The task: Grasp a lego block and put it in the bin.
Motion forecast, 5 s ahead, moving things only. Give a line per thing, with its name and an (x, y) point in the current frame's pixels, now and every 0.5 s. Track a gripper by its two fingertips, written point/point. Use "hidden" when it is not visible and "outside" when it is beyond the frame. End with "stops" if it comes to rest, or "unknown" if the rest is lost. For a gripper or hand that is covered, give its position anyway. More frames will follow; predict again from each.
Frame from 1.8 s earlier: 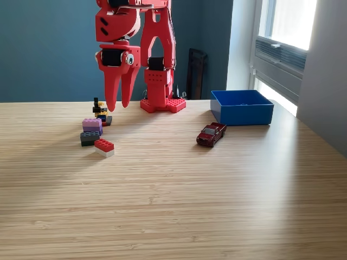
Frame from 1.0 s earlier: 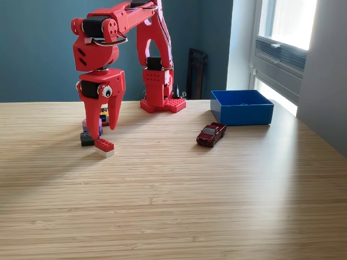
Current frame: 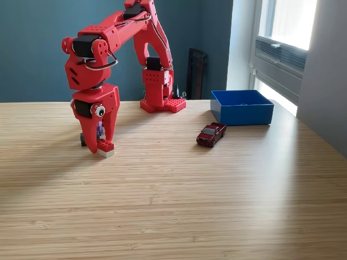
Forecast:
red and white lego block: (105, 148) (106, 147) (107, 146) (158, 119) (206, 97) (239, 83) (229, 100) (225, 105) stops
gripper: (108, 145)/(98, 152) (107, 149)/(102, 151) (110, 148)/(106, 151) (141, 121)/(139, 124) (210, 100)/(211, 102) (238, 87)/(242, 88) (239, 85)/(253, 87) (229, 94)/(244, 98) (197, 103)/(207, 109) (187, 106)/(194, 112) (159, 110)/(154, 116)

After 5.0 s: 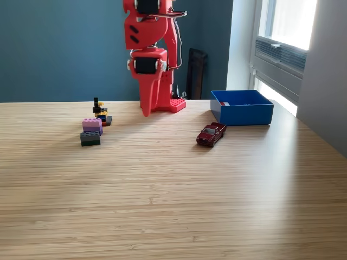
pink and purple lego block: (93, 127) (93, 127) (93, 127) (93, 127) (93, 127) (93, 127) (94, 126) (105, 118) (131, 106) (200, 100) (238, 88)
gripper: (156, 110)/(150, 116) (123, 110)/(119, 116) (115, 110)/(114, 116) (103, 116)/(103, 122) (96, 120)/(95, 126) (88, 128)/(86, 132) (89, 133)/(88, 135) (98, 124)/(96, 126) (126, 113)/(124, 115) (196, 109)/(198, 111) (238, 96)/(242, 97)

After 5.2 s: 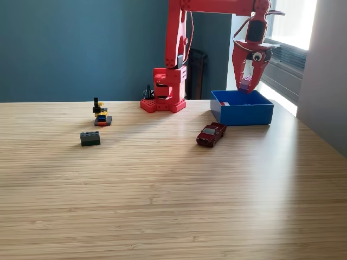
gripper: (241, 93)/(245, 94) (242, 92)/(256, 96) (229, 102)/(241, 107) (195, 111)/(203, 118) (176, 113)/(181, 120) (162, 112)/(166, 119) (192, 111)/(208, 117) (206, 118)/(228, 122) (202, 125)/(224, 130) (200, 134)/(219, 140) (206, 140)/(216, 143)

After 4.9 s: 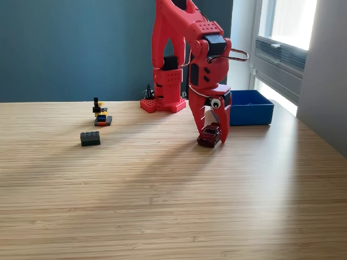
dark red toy pickup truck: (211, 135) (211, 134) (227, 115) (242, 96) (250, 89) (248, 99) (241, 103) stops
gripper: (205, 140)/(219, 144) (206, 140)/(215, 142) (220, 109)/(228, 112) (240, 95)/(249, 97) (243, 91)/(252, 93) (240, 92)/(251, 94) (241, 92)/(252, 95) (227, 100)/(236, 103) (185, 107)/(190, 111) (169, 111)/(173, 114) (150, 118)/(153, 122)

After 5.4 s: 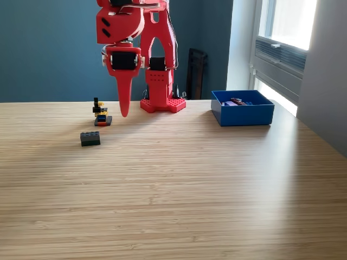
gripper: (126, 114)/(124, 117) (73, 100)/(62, 100) (61, 107)/(52, 106) (61, 95)/(47, 93) (90, 90)/(72, 88) (115, 104)/(96, 105) (107, 109)/(88, 108) (112, 120)/(101, 120) (113, 119)/(112, 119) (124, 118)/(120, 121) (111, 107)/(106, 111)

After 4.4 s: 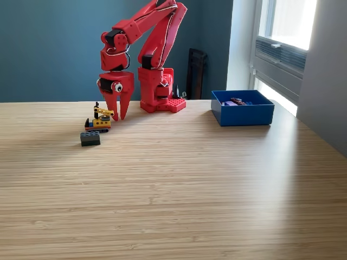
yellow and black lego crane: (99, 120) (99, 120) (99, 120) (99, 120) (99, 120) (99, 119) (124, 106) (168, 93) (212, 79) (247, 69) (248, 78)
gripper: (120, 121)/(117, 121) (116, 110)/(112, 115) (103, 106)/(100, 110) (109, 121)/(106, 128) (100, 123)/(97, 130) (97, 124)/(95, 127) (124, 109)/(121, 113) (160, 100)/(160, 104) (216, 88)/(221, 90) (243, 74)/(250, 75) (243, 84)/(250, 85)

